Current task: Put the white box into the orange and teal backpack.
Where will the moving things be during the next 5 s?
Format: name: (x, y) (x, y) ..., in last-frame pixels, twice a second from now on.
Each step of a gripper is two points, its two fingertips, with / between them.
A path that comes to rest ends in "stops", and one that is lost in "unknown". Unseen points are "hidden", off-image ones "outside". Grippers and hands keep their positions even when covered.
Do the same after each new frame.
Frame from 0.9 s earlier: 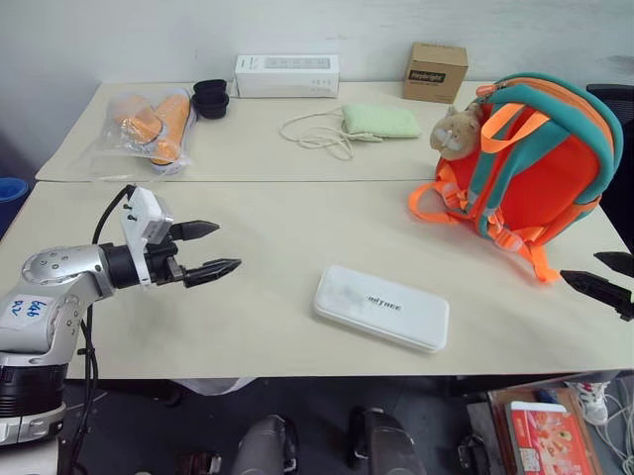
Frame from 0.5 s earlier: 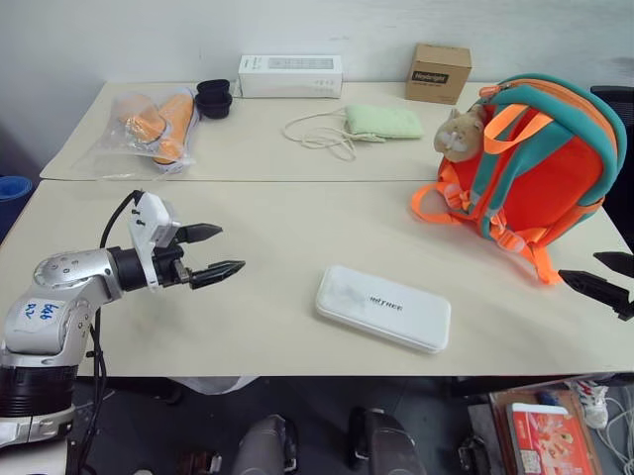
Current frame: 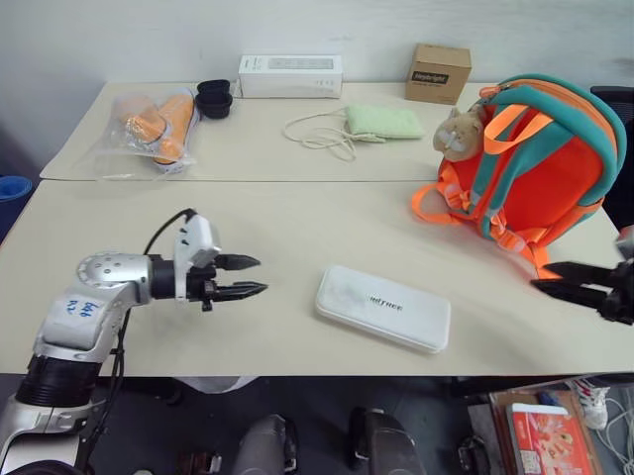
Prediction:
white flat box: (382, 308) (382, 308) (382, 308) (381, 295) (381, 297) (380, 297) (377, 295) (371, 268) (332, 211) (304, 190) (275, 170)
orange and teal backpack: (535, 163) (535, 163) (535, 163) (535, 163) (535, 163) (535, 163) (535, 163) (535, 163) (533, 163) (525, 160) (517, 156)
beige plush hamster zipper charm: (459, 136) (459, 136) (459, 136) (459, 136) (459, 136) (459, 136) (459, 136) (459, 136) (457, 135) (450, 133) (443, 131)
left gripper: (261, 262)/(268, 286) (310, 285)/(307, 289) (320, 289)/(316, 293) (317, 290)/(313, 294) (296, 289)/(303, 286) (326, 298)/(335, 296) (345, 303)/(354, 301) (336, 275)/(344, 272) (294, 230)/(301, 225) (271, 214)/(277, 210) (248, 199)/(254, 194)
right gripper: (543, 266)/(530, 282) (473, 311)/(468, 313) (454, 319)/(451, 316) (445, 292)/(442, 289) (452, 311)/(449, 308) (446, 307)/(443, 303) (439, 311)/(435, 307) (448, 304)/(442, 304) (490, 247)/(475, 257) (463, 213)/(450, 218) (436, 179)/(426, 179)

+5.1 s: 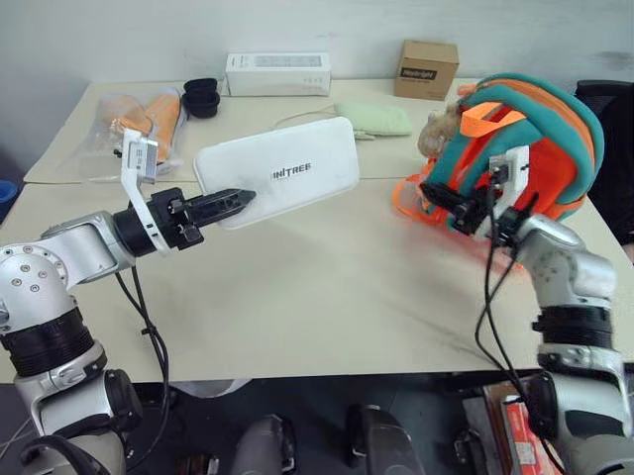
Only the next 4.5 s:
white flat box: (277, 172) (266, 149) (311, 155) (335, 174) (384, 201) hidden hidden hidden hidden hidden
orange and teal backpack: (513, 159) (459, 203) (472, 220) (483, 231) (481, 231) (480, 231) (471, 229) (473, 229) (471, 231) (459, 230)
beige plush hamster zipper charm: (441, 134) (391, 203) (402, 222) (416, 242) (399, 238) (398, 234) (388, 227) (393, 220) (381, 215) (313, 237)
left gripper: (251, 199)/(257, 194) (240, 176)/(245, 171) (274, 170)/(278, 175) (288, 168)/(292, 191) (345, 185)/(347, 208) (428, 211)/(426, 233) (336, 190)/(342, 235) (395, 195)/(400, 246) (371, 201)/(372, 222) (303, 222)/(308, 242)
right gripper: (427, 185)/(418, 185) (429, 263)/(423, 266) (446, 281)/(440, 285) (448, 290)/(442, 294) (446, 296)/(440, 300) (432, 291)/(426, 294) (427, 291)/(421, 294) (427, 289)/(421, 292) (426, 292)/(420, 295) (439, 295)/(433, 298)

